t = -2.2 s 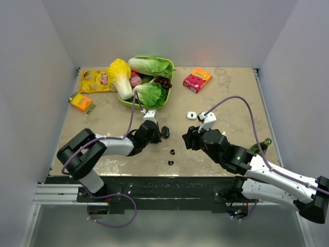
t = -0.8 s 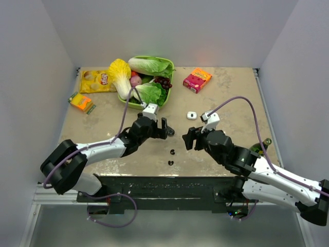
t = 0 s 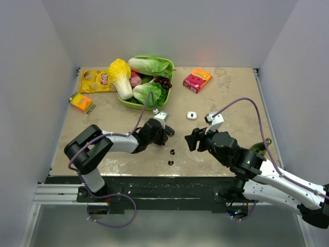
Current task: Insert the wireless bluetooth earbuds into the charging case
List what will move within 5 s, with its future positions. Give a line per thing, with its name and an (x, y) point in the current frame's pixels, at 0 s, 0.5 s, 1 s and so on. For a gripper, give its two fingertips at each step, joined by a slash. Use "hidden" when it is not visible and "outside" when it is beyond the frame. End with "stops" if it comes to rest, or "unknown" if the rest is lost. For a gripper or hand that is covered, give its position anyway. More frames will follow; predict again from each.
black charging case: (169, 131) (169, 130) (170, 129) hidden hidden hidden hidden hidden hidden hidden (156, 138)
robot's left gripper: (167, 138)/(167, 138) (171, 134)/(171, 134) (157, 129)/(171, 131) (158, 127)/(174, 128) (158, 131)/(174, 134) (159, 130)/(175, 132) (161, 129)/(176, 131) (162, 129)/(176, 131) (163, 129)/(176, 130) (157, 122)/(170, 126) (154, 132)/(163, 143)
robot's right gripper: (185, 136)/(197, 132) (186, 136)/(198, 132) (188, 135)/(200, 131) (188, 135)/(200, 131) (187, 135)/(199, 131) (187, 135)/(199, 131) (187, 135)/(199, 131) (188, 135)/(200, 131) (188, 135)/(200, 131) (184, 128)/(197, 123) (164, 133)/(178, 124)

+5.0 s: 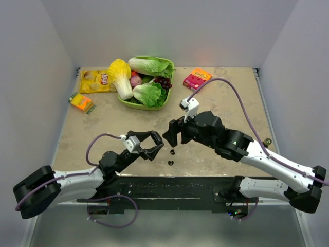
black charging case: (156, 138) (158, 142) (158, 143) (157, 143) (158, 142) (158, 142) (158, 143) (161, 141) (169, 136) (175, 144) (174, 149)
robot's left gripper: (154, 132)/(163, 143) (156, 134)/(165, 147) (156, 136)/(165, 149) (156, 136)/(165, 149) (154, 135)/(164, 148) (155, 136)/(164, 149) (154, 136)/(164, 149) (156, 135)/(166, 148) (158, 136)/(171, 151) (165, 145)/(172, 163) (168, 145)/(173, 159)
robot's right gripper: (164, 135)/(177, 126) (156, 139)/(169, 130) (156, 142)/(168, 133) (159, 140)/(172, 132) (161, 138)/(173, 131) (159, 137)/(167, 132) (159, 138)/(164, 135) (163, 137)/(163, 136) (172, 126)/(172, 126) (175, 138)/(175, 137) (174, 142)/(174, 141)

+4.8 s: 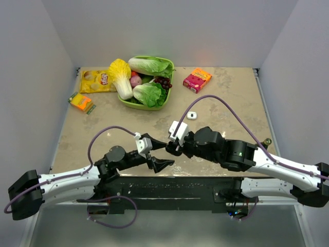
robot's left gripper: (169, 145)/(174, 160) (171, 144)/(174, 160) (174, 148)/(176, 159) (174, 148)/(176, 159) (174, 149)/(176, 158) (173, 147)/(175, 157) (174, 146)/(176, 158) (175, 147)/(176, 161) (177, 147)/(177, 159) (177, 148)/(178, 156) (178, 150)/(178, 155)

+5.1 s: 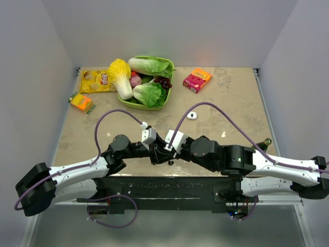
black charging case: (169, 151) (170, 148) (157, 147) (142, 144) (139, 143) (140, 143) (141, 143) (141, 143) (141, 143) stops
robot's left gripper: (178, 150)/(178, 155) (177, 148)/(177, 153) (162, 147)/(163, 152) (148, 142)/(150, 148) (145, 141)/(147, 147) (146, 141)/(148, 147) stops
robot's right gripper: (173, 143)/(173, 142) (170, 147)/(175, 138) (186, 127)/(201, 120) (176, 155)/(182, 151) (168, 164)/(173, 160) (167, 167)/(171, 162) (167, 165)/(171, 160) (168, 161)/(171, 158) (171, 158)/(173, 157) stops

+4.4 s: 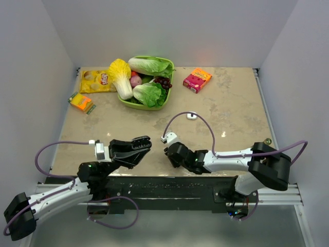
black charging case: (142, 143) (143, 143) (146, 143) (156, 149) (160, 153) (164, 157) (164, 158) (164, 159) (162, 158) stops
black earbud: hidden hidden (176, 135) (178, 146) hidden hidden hidden hidden hidden hidden hidden
robot's left gripper: (148, 142)/(150, 147) (148, 142)/(149, 147) (151, 142)/(153, 147) (161, 151)/(162, 157) (168, 156)/(168, 161) (169, 159)/(169, 165) (169, 160)/(168, 166) (168, 160)/(168, 166) (166, 156)/(166, 162) stops
robot's right gripper: (170, 158)/(173, 156) (170, 157)/(171, 156) (178, 136)/(179, 135) (179, 152)/(179, 151) (177, 159)/(178, 158) (171, 162)/(171, 161) (170, 162)/(170, 161) (169, 163)/(170, 158) (183, 145)/(189, 136) (170, 156)/(181, 138) (161, 161)/(171, 143)

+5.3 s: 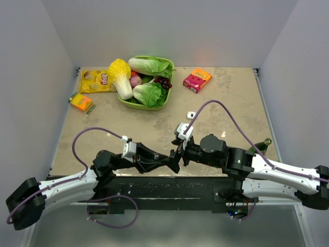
black charging case: (161, 158) (162, 156) (159, 156) (159, 157) (161, 158) (161, 158) (162, 156) (161, 154) (157, 153) stops
robot's left gripper: (166, 157)/(166, 163) (165, 157)/(166, 163) (163, 158)/(164, 163) (162, 156)/(163, 161) (165, 157)/(166, 162) (165, 158)/(166, 163) (165, 159)/(166, 164) (165, 156)/(166, 161) (161, 154)/(162, 159) stops
robot's right gripper: (161, 160)/(171, 142) (162, 153)/(173, 137) (171, 138)/(187, 126) (169, 150)/(180, 135) (163, 161)/(170, 144) (163, 159)/(171, 144) (163, 154)/(173, 139) (165, 152)/(176, 137) (173, 139)/(184, 134) (174, 148)/(175, 148) (175, 149)/(175, 149)

